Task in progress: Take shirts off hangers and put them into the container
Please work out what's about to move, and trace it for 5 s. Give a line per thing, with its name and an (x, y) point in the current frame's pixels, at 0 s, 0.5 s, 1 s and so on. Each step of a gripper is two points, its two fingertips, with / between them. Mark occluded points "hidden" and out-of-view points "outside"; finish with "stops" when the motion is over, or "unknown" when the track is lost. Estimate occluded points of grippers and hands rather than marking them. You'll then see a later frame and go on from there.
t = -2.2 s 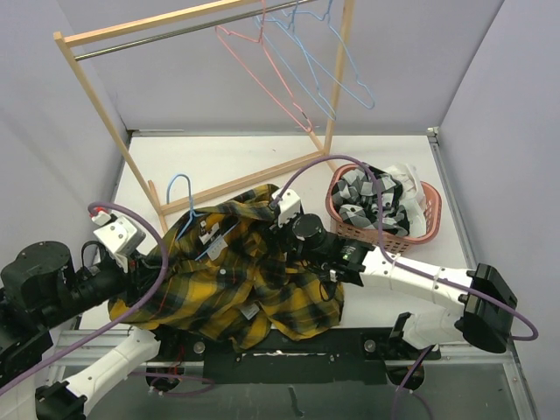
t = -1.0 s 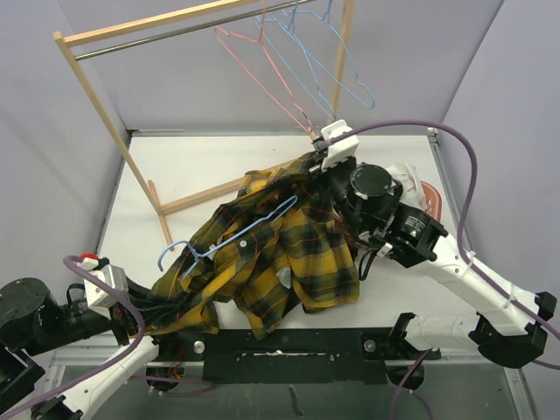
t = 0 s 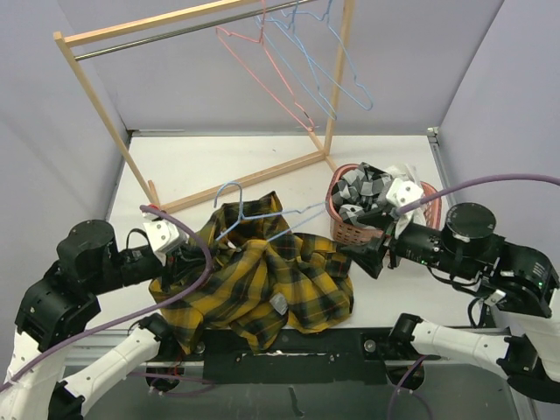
yellow plaid shirt: (252, 276) (256, 284) (249, 280) (254, 270) (256, 268) (258, 268) (269, 253) (270, 259) (271, 269) stops
blue wire hanger: (252, 231) (261, 265) (273, 243) (285, 205) (286, 197) (292, 197) (310, 182) (288, 194) (268, 223) (291, 215) (317, 191)
robot's left gripper: (211, 254)/(212, 255) (218, 280)/(218, 280) (225, 233)/(225, 235) (224, 192)/(244, 205) (183, 210)/(210, 222) (174, 222)/(201, 230) (190, 225)/(214, 237) (185, 224)/(209, 238) (195, 220)/(216, 235) (209, 229)/(209, 229) (180, 220)/(195, 224)
robot's right gripper: (338, 243)/(352, 218) (323, 258)/(331, 234) (330, 260)/(330, 260) (340, 235)/(341, 235) (334, 224)/(334, 223) (355, 221)/(355, 220) (369, 212)/(370, 211) (332, 214)/(333, 214) (330, 235)/(330, 235) (347, 240)/(347, 239) (378, 219)/(378, 218)

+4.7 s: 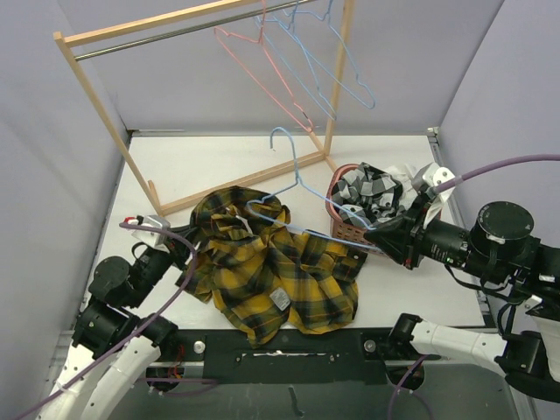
blue wire hanger: (306, 205) (325, 180) (265, 129) (249, 100) (246, 78) (229, 78) (213, 81) stops
robot's left gripper: (199, 224)/(199, 224) (181, 217)/(209, 225) stops
robot's right gripper: (362, 229)/(362, 228) (366, 209)/(367, 208) (284, 155)/(285, 155) (309, 89)/(310, 89) (291, 87)/(292, 87) (267, 105)/(269, 104) (264, 203)/(283, 181) (268, 258)/(285, 239) (251, 270)/(269, 253) (257, 266)/(271, 254) (276, 261)/(276, 260)

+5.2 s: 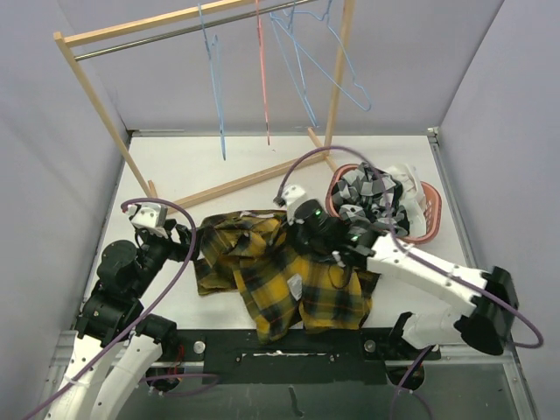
yellow plaid shirt: (284, 271) (339, 225) (386, 187) (396, 186) (384, 210) (379, 211) (370, 206) (348, 213) (358, 226) (359, 223) (361, 220)
pink laundry basket: (383, 211) hidden hidden (383, 211) (383, 211) (380, 209) (371, 205) (349, 211) (362, 217) stops
robot's right gripper: (291, 236)/(291, 236) (359, 161)/(360, 161) (419, 119)/(420, 119) (429, 114)/(430, 114) (399, 187)/(400, 187) (372, 209)/(373, 209) (365, 203)/(366, 204) (347, 210)/(352, 211) (369, 190)/(390, 191) (297, 256)/(318, 241) (338, 260)/(364, 248)

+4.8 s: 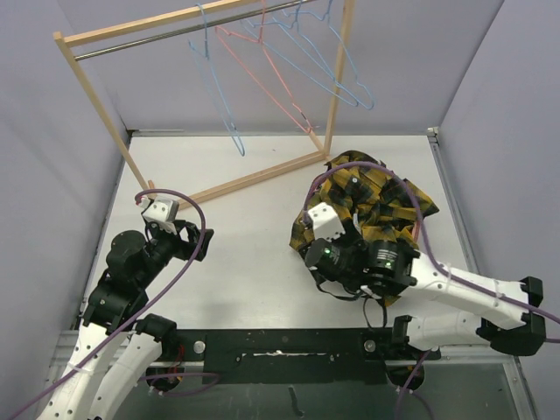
robot's left gripper: (188, 221)/(211, 228) (188, 221)/(211, 228) (188, 221)/(212, 228) (188, 221)/(211, 228) (188, 221)/(211, 228) (190, 221)/(213, 229) (231, 235)/(250, 240) (269, 236)/(289, 252) (284, 223)/(299, 239) (299, 236)/(299, 236) (329, 229)/(329, 229)
robot's right gripper: (318, 260)/(343, 246) (349, 273)/(375, 262) (344, 251)/(344, 251) (381, 183)/(381, 183) (360, 210)/(360, 210) (356, 205)/(366, 206) (357, 204)/(376, 203) (366, 203)/(387, 201) (373, 212)/(396, 208) (378, 215)/(401, 210) (384, 217)/(409, 214)

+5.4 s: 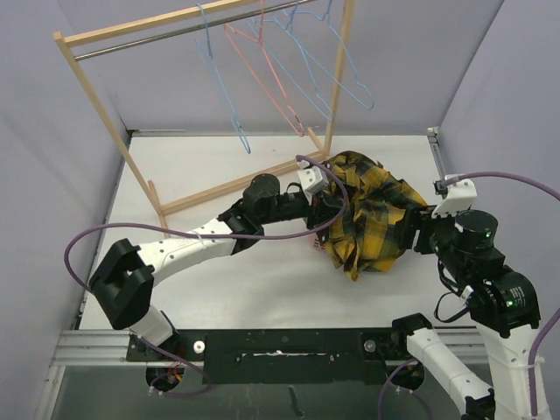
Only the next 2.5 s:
yellow plaid shirt: (367, 213) (374, 214) (374, 213) (369, 215) (356, 221) (348, 224)
pink laundry basket: (360, 214) (360, 214) (361, 215) (357, 217) (347, 222) (341, 224)
robot's left gripper: (345, 208)/(345, 208) (366, 199)/(366, 199) (361, 211)/(361, 211) (355, 209)/(374, 230) (333, 214)/(353, 237) (326, 194)/(346, 220)
robot's right gripper: (398, 220)/(424, 218) (410, 225)/(437, 225) (414, 228)/(441, 229) (407, 227)/(436, 228) (400, 232)/(429, 232) (387, 233)/(420, 231)

